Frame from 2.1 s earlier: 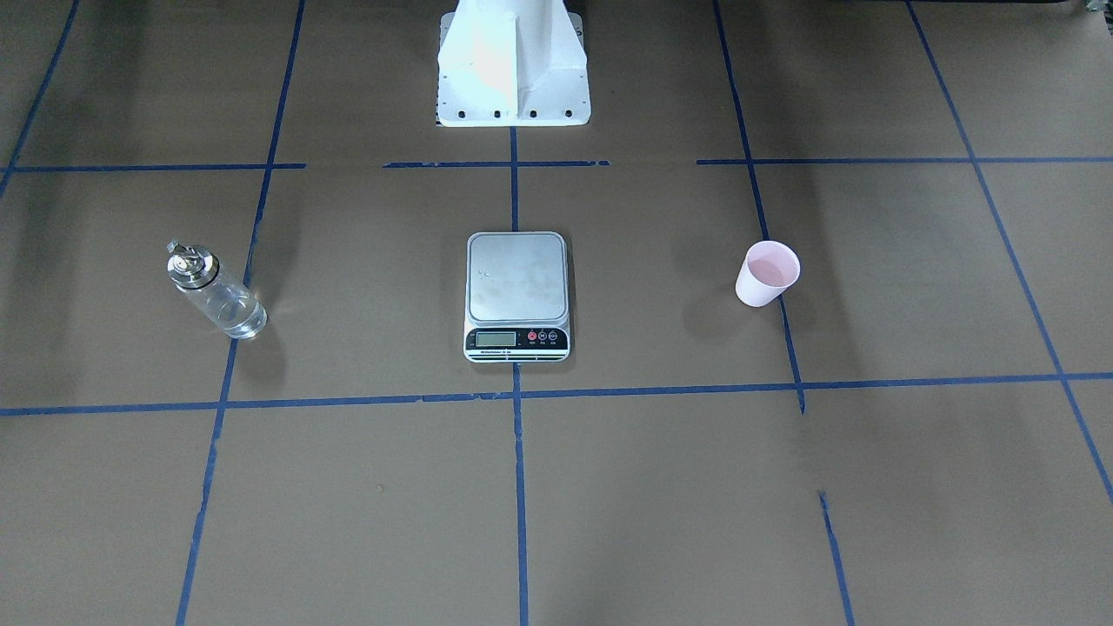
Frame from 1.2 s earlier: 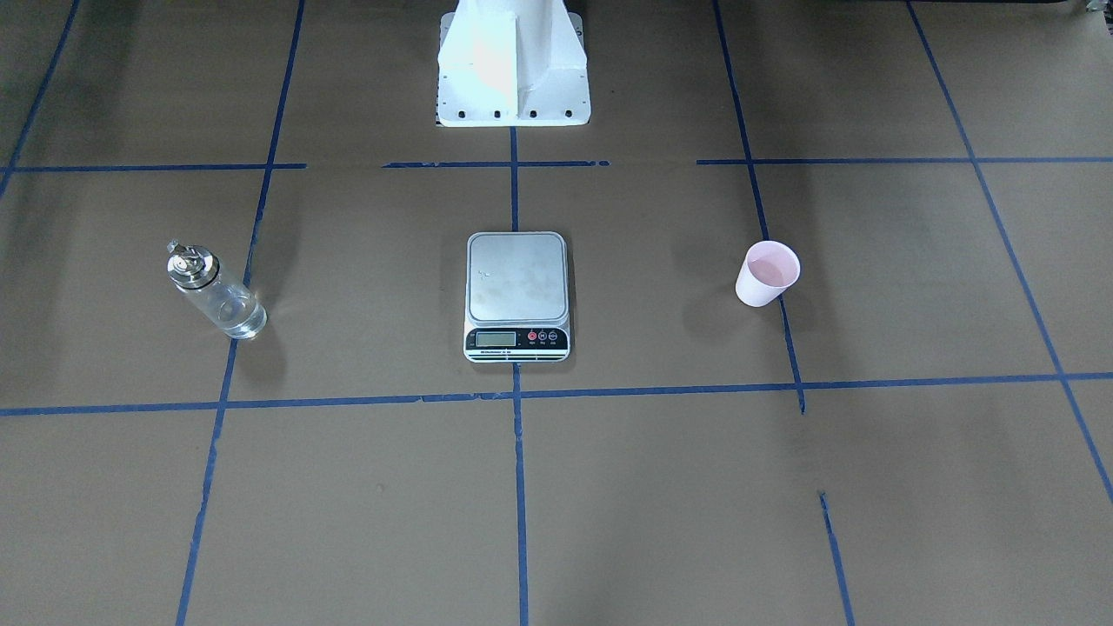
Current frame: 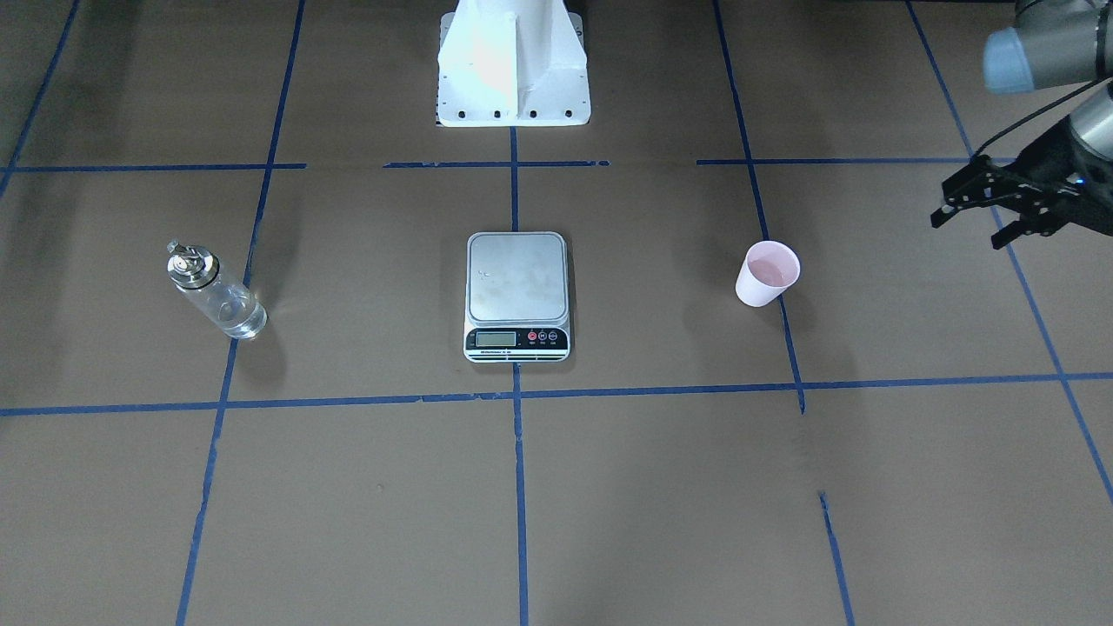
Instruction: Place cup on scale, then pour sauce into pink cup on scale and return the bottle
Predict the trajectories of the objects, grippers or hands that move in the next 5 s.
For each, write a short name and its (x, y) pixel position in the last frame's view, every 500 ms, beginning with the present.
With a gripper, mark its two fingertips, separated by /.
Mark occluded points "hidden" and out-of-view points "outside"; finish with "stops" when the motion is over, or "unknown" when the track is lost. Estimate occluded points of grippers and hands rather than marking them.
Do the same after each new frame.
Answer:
pink cup: (767, 273) (767, 273) (767, 273) (755, 270) (733, 264) (670, 250) (546, 234) (513, 239) (509, 244) stops
robot's left gripper: (992, 244)/(936, 224) (853, 236)/(800, 224) (819, 249)/(768, 242) (811, 264)/(766, 260) (780, 265)/(772, 264) (690, 249)/(688, 249) (565, 216)/(563, 216) (531, 231)/(529, 232) (535, 234)/(533, 234) (536, 235)/(532, 236) (557, 227)/(517, 231)

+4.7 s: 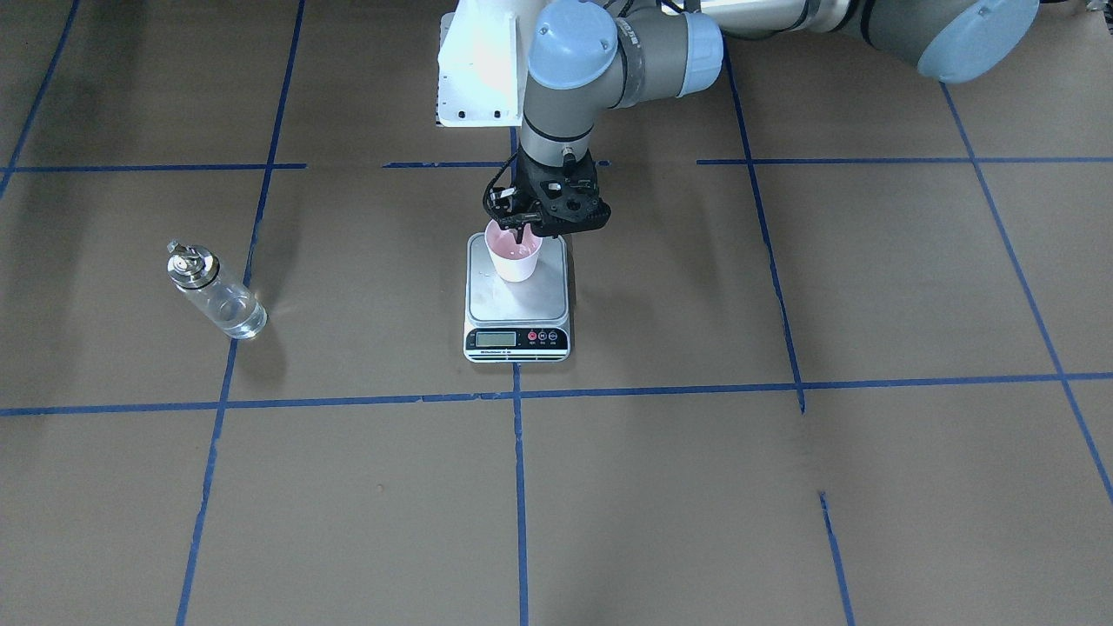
robot's left gripper: (544, 235)/(523, 237) (581, 215)/(539, 217) (621, 218)/(578, 219) (624, 231)/(581, 231) stops
robot's right gripper: outside outside (122, 249)/(70, 280) (250, 232)/(202, 260) (267, 248)/(213, 270) (250, 253)/(189, 271) (250, 257)/(187, 273) (261, 267)/(197, 283) (251, 279)/(186, 295) (269, 297)/(204, 312) (254, 308)/(187, 319)

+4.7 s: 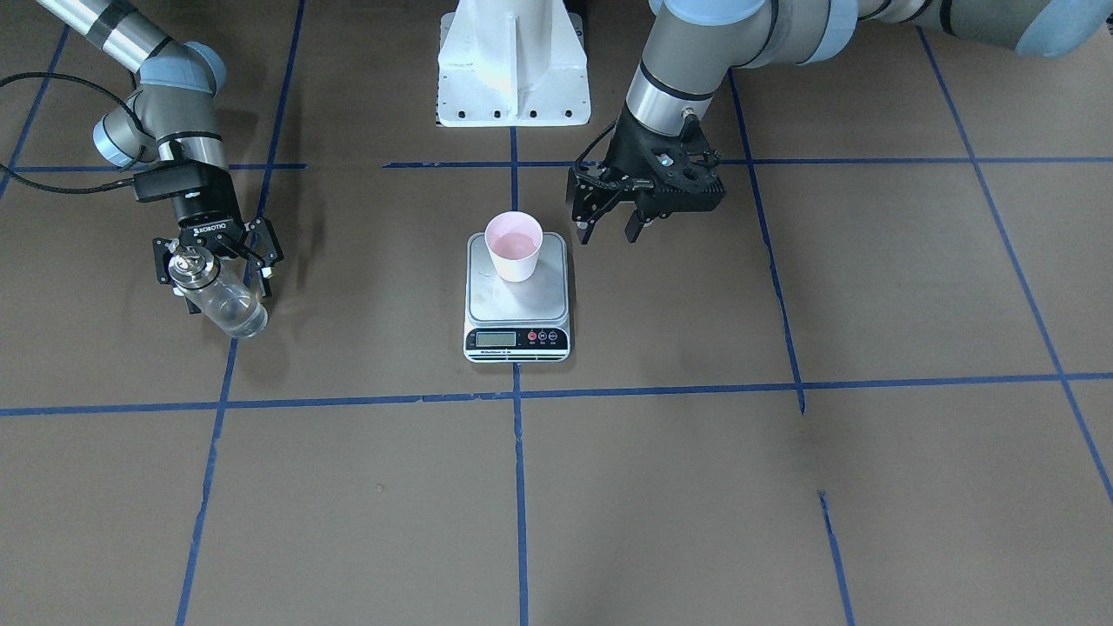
clear bottle with metal spout: (217, 292) (213, 293) (209, 293) (205, 294) (252, 279) (301, 263) (341, 250) (373, 241) (388, 238) stops
robot's left gripper: (627, 238)/(582, 239) (626, 237)/(582, 238) (626, 236)/(581, 237) (625, 235)/(581, 236) (625, 233)/(580, 233) (643, 228)/(601, 228) (688, 229)/(645, 228) (757, 244)/(713, 241) (808, 248)/(763, 244) (821, 248)/(775, 244) (822, 247)/(776, 243)
robot's right gripper: (265, 300)/(200, 314) (250, 310)/(183, 321) (252, 310)/(186, 321) (244, 319)/(197, 327) (267, 307)/(218, 316) (316, 291)/(263, 296) (380, 283)/(329, 283) (398, 272)/(352, 269) (391, 273)/(356, 263) (382, 273)/(357, 260) (377, 280)/(358, 265)

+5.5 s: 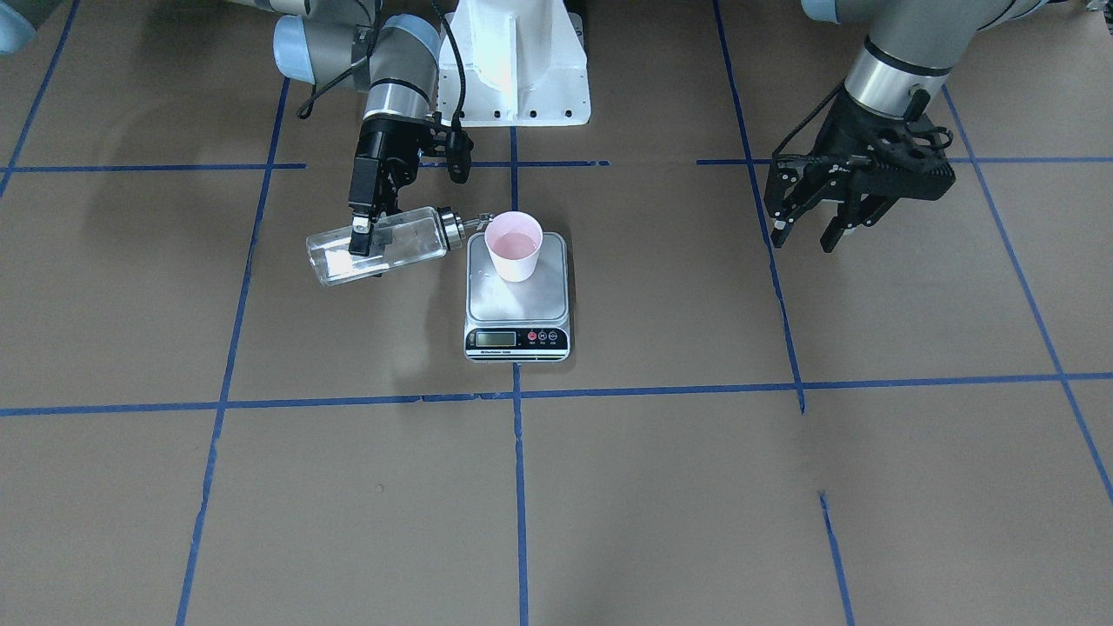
clear bottle with metal spout: (386, 245) (385, 243) (385, 241) (383, 236) (382, 229) (379, 226) (377, 225) (375, 223) (373, 220) (368, 216) (367, 209)
robot's right gripper: (371, 279)/(359, 262) (367, 277)/(361, 259) (363, 275)/(362, 257) (360, 272)/(362, 252) (357, 264)/(361, 241) (352, 261)/(357, 238) (350, 260)/(356, 236) (348, 258)/(355, 234) (346, 255)/(355, 231) (339, 251)/(350, 227) (341, 244)/(351, 219)

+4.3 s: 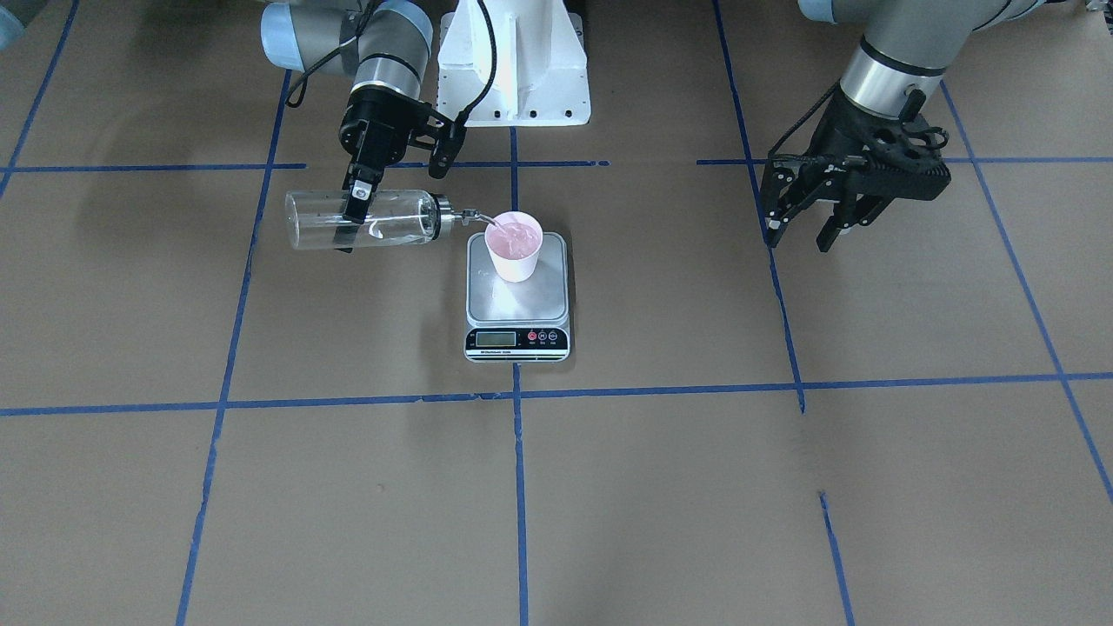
clear bottle with metal spout: (369, 219) (367, 212) (366, 204) (366, 199) (369, 205) (358, 210) (335, 217) (313, 223) (272, 237) (245, 252) (233, 264)
robot's right gripper: (342, 254)/(352, 230) (339, 247)/(351, 222) (343, 240)/(350, 215) (340, 238)/(339, 211) (353, 242)/(338, 218) (375, 252)/(339, 238) (385, 256)/(337, 251) (347, 261)/(296, 261) (303, 274)/(257, 274) (272, 287)/(227, 284) (264, 297)/(220, 293)

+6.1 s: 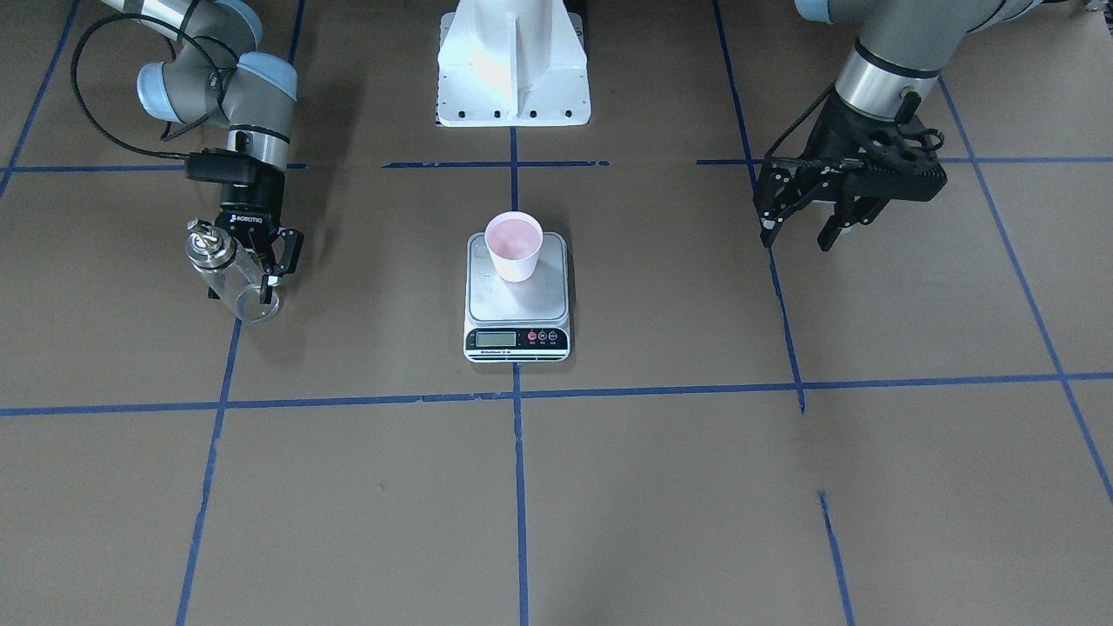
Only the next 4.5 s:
robot's right gripper: (262, 305)/(218, 300) (266, 305)/(215, 299) (272, 300)/(209, 293) (273, 288)/(210, 283) (273, 262)/(211, 259) (256, 238)/(195, 238) (225, 229)/(164, 231) (218, 230)/(156, 233) (200, 238)/(136, 239) (180, 248)/(115, 249)

